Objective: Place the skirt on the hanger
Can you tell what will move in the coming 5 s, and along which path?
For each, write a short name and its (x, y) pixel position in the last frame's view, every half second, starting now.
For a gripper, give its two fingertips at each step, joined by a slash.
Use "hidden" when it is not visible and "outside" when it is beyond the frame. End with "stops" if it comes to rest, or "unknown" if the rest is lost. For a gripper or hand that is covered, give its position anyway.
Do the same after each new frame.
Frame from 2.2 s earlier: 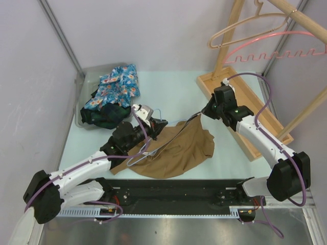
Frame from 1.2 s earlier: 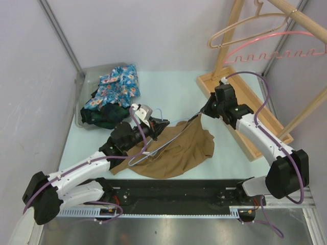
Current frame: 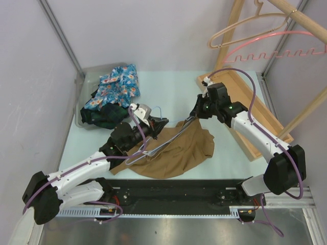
light blue wire hanger: (159, 136) (160, 137) (161, 138) (163, 136) (165, 134) (168, 134) (172, 137) stops
robot's left gripper: (168, 120)/(168, 120) (171, 120)/(171, 120) (174, 123)/(174, 123) (174, 118)/(174, 118) (176, 115)/(176, 115) (178, 117)/(178, 117) (180, 116)/(180, 116) (185, 123)/(185, 123) stops
robot's right gripper: (190, 115)/(190, 115) (191, 119)/(191, 119) (191, 120)/(191, 120) (193, 119)/(193, 119) (196, 119)/(196, 119) (201, 116)/(201, 116) (194, 116)/(194, 116) (180, 123)/(180, 123) (207, 121)/(211, 122) (216, 129)/(219, 130) (211, 129)/(215, 129)

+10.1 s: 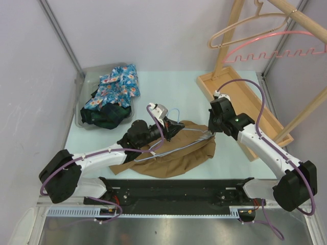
light blue wire hanger: (174, 139) (174, 139) (174, 139) (174, 139) (174, 139) (174, 138) (173, 137) (172, 135) (171, 133) (172, 131) (172, 123)
robot's left gripper: (184, 125)/(184, 125) (185, 125)/(185, 125) (184, 125)/(184, 125) (184, 125)/(184, 125) (185, 125)/(185, 125) (186, 124)/(186, 124) (187, 122)/(187, 122) (186, 118)/(186, 118) (184, 116)/(184, 116) (185, 114)/(185, 114) (187, 107)/(187, 107)
robot's right gripper: (211, 127)/(211, 127) (214, 128)/(218, 129) (215, 130)/(216, 130) (215, 128)/(215, 128) (210, 128)/(210, 128) (204, 127)/(204, 127) (205, 128)/(205, 128) (204, 124)/(204, 124) (201, 120)/(203, 120) (209, 112)/(215, 114) (203, 105)/(214, 103)

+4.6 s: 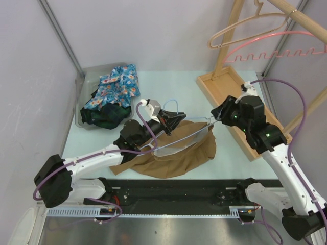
brown skirt: (172, 151) (170, 151) (163, 150) (161, 152) (161, 153) (161, 153) (178, 136) (209, 115) (226, 153) (230, 152) (238, 138)
light blue wire hanger: (172, 131) (172, 122) (158, 115) (163, 123) (164, 123) (167, 121) (190, 99) (226, 70) (238, 115) (261, 113) (273, 86)
robot's left gripper: (185, 114)/(185, 114) (187, 107)/(187, 107) (170, 101)/(170, 101) (172, 112)/(172, 112) (173, 112)/(173, 112) (171, 105)/(173, 112) (141, 85)/(156, 97) (125, 80)/(144, 89) (126, 81)/(145, 89) (132, 83)/(150, 92) (135, 83)/(152, 93)
robot's right gripper: (213, 111)/(219, 113) (200, 104)/(211, 100) (192, 112)/(196, 99) (175, 123)/(176, 108) (169, 123)/(170, 116) (169, 122)/(169, 122) (191, 102)/(191, 102) (228, 68)/(228, 68) (231, 115)/(231, 115) (260, 107)/(260, 107) (279, 75)/(279, 75)

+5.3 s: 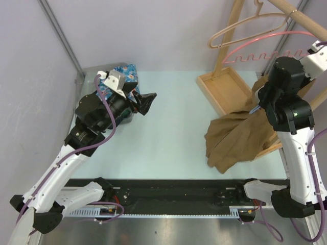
brown skirt: (248, 130) (258, 131) (258, 131) (259, 131) (262, 129) stops
light blue wire hanger: (286, 86) (301, 87) (299, 89) (304, 94) stops
dark green plaid skirt: (106, 112) (106, 112) (106, 112) (106, 112) (106, 112) (106, 112) (107, 107) (109, 103) (111, 97) (118, 88) (138, 100)
blue floral garment: (115, 89) (115, 89) (115, 89) (115, 89) (115, 89) (116, 89) (118, 87) (120, 86) (120, 85) (109, 93) (103, 96)
robot's left gripper: (138, 83)/(155, 93) (140, 83)/(157, 93) (140, 83)/(157, 92) (138, 83)/(156, 91) (118, 90)/(136, 89) (113, 117)/(128, 113) (120, 123)/(122, 122) (113, 100)/(113, 100) (92, 71)/(92, 71) (90, 43)/(90, 43) (144, 45)/(144, 45)
robot's right gripper: (301, 73)/(301, 73) (318, 83)/(318, 83) (304, 81)/(305, 82) (305, 68)/(321, 87) (263, 39)/(285, 43) (176, 81)/(193, 75) (179, 81)/(195, 76) (182, 82)/(198, 78) (182, 82)/(197, 79) (187, 78)/(203, 76) (205, 70)/(222, 71)

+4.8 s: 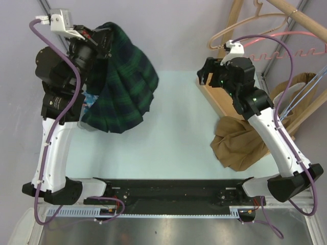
dark green plaid skirt: (121, 83) (155, 118) (190, 154) (193, 157) stops
robot's left gripper: (112, 27)/(112, 27) (165, 93)/(167, 97) (148, 116)/(162, 122) (148, 118)/(157, 119) (156, 119)/(163, 120) (159, 112)/(164, 113) (161, 113)/(166, 114) (158, 114)/(164, 115) (158, 120)/(164, 122) (154, 121)/(159, 123) (161, 117)/(162, 117)
robot's right gripper: (198, 72)/(215, 72) (212, 71)/(230, 73) (196, 93)/(214, 91) (166, 135)/(182, 126) (162, 137)/(178, 129) (159, 146)/(175, 136) (168, 153)/(177, 148) (197, 152)/(197, 152) (204, 147)/(204, 147) (206, 142)/(206, 142) (205, 141)/(206, 141)

